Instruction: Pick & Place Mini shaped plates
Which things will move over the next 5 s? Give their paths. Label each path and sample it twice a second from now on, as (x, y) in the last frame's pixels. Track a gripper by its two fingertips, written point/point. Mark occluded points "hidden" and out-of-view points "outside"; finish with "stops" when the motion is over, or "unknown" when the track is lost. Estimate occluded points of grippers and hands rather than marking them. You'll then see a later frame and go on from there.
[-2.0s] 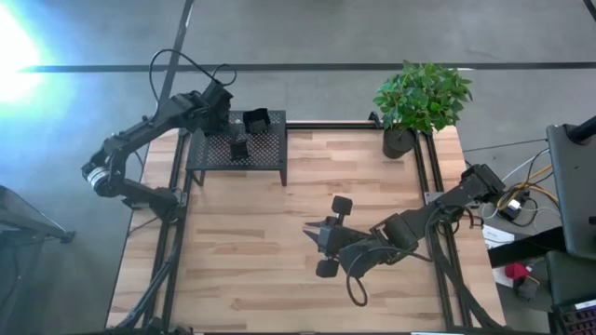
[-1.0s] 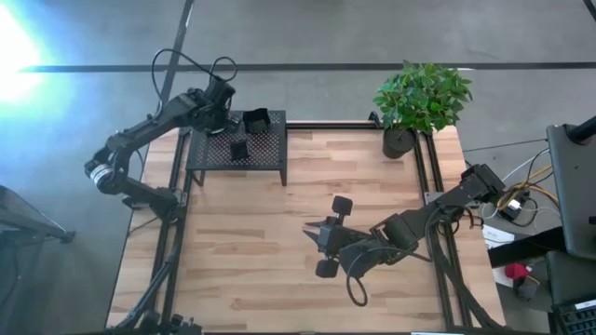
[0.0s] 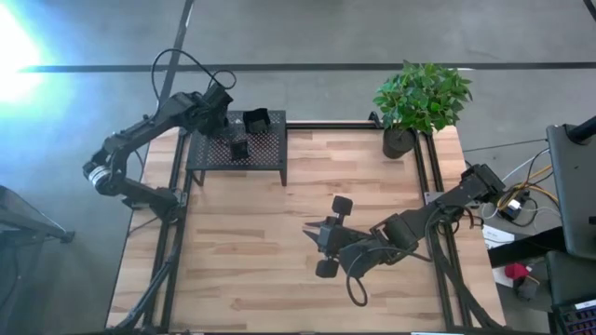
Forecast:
robot's left gripper: (212, 128)/(215, 130) (214, 116)/(216, 117) (226, 145)/(226, 145) (233, 171)/(233, 171) (219, 175)/(219, 175) (204, 174)/(204, 174) (197, 174)/(197, 174) (196, 174)/(196, 174) (199, 176)/(199, 176) (222, 188)/(222, 188) (234, 201)/(234, 201)
robot's right gripper: (305, 229)/(306, 224) (307, 227)/(308, 222) (323, 225)/(323, 225) (348, 228)/(348, 228) (369, 220)/(369, 220) (383, 212)/(382, 212) (393, 206)/(393, 206) (404, 198)/(404, 198) (403, 201)/(403, 201) (391, 212)/(391, 212) (389, 218)/(389, 218)

